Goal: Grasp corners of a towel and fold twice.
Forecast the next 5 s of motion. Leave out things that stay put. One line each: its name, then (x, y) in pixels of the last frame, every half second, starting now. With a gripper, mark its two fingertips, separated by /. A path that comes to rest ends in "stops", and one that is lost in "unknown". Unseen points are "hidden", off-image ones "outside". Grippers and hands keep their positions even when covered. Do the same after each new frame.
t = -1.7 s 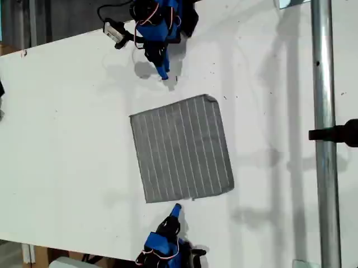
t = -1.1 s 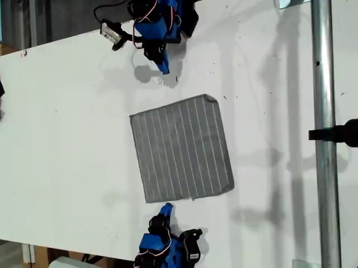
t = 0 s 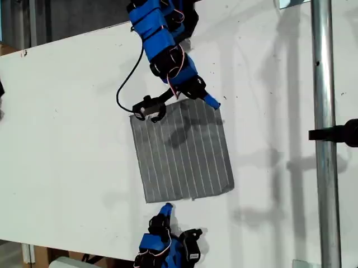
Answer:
gray striped towel: (182, 149) (182, 149) (182, 149) (182, 149) (182, 149) (181, 149) (181, 149) (180, 150) (184, 151) (189, 149) (178, 149)
robot's left gripper: (170, 204)/(170, 204) (170, 204)/(170, 204) (171, 204)/(171, 204) (177, 207)/(177, 207) (205, 203)/(205, 203) (214, 196)/(228, 185) (220, 187)/(231, 175) (220, 184)/(221, 182) (219, 185)/(219, 185) (228, 187)/(229, 187) (181, 175)/(181, 175)
robot's right gripper: (201, 96)/(189, 83) (199, 98)/(187, 86) (202, 101)/(200, 99) (202, 102)/(201, 101) (201, 102)/(201, 102) (201, 101)/(201, 101) (201, 101)/(201, 101) (202, 102)/(201, 102) (204, 101)/(204, 101) (223, 104)/(222, 104) (172, 113)/(171, 113)

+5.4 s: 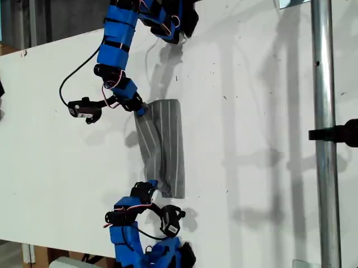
gray striped towel: (163, 148) (164, 148) (166, 148) (167, 149) (167, 149) (167, 149) (167, 149) (167, 151) (170, 120) (172, 115) (173, 126)
robot's left gripper: (155, 180)/(155, 180) (161, 187)/(161, 187) (171, 192)/(172, 188) (161, 201)/(163, 186) (162, 200)/(162, 199) (168, 197)/(168, 197) stops
robot's right gripper: (141, 114)/(141, 113) (151, 112)/(151, 112) (163, 108)/(160, 104) (147, 86)/(145, 81) (159, 72)/(159, 68) (158, 87)/(159, 71) (161, 101)/(162, 84) (161, 118)/(161, 104) (162, 83)/(162, 82) (162, 95)/(162, 95) (170, 139)/(170, 137)

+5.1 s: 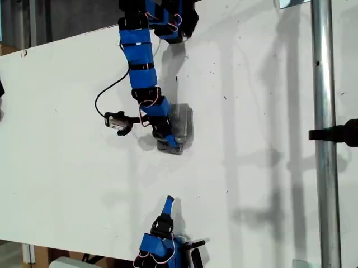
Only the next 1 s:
robot's right gripper: (170, 139)/(168, 131) (133, 117)/(132, 113) (157, 77)/(157, 77)

